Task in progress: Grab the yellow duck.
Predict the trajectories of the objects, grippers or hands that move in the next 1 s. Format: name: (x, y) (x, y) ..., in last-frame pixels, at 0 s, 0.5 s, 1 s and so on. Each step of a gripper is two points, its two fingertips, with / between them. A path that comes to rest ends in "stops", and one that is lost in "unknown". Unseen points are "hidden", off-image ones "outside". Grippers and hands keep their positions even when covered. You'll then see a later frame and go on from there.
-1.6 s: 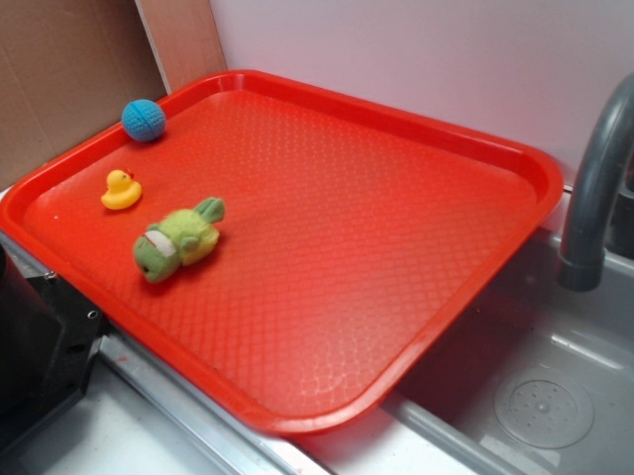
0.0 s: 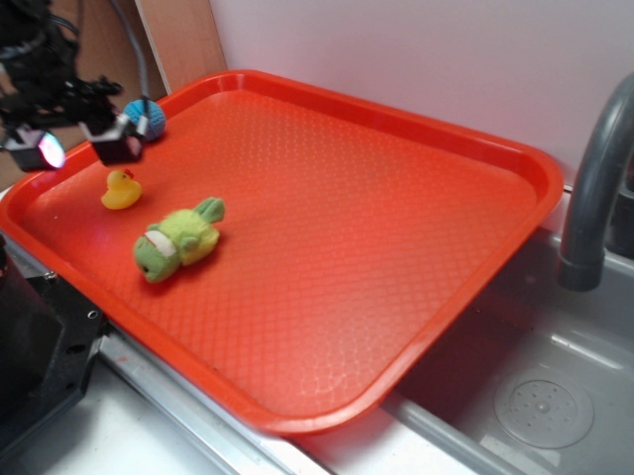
yellow rubber duck: (122, 190) (124, 190) (120, 173)
robot's right gripper: (62, 165)/(128, 160) (112, 201)/(173, 204) (114, 195)/(160, 199)

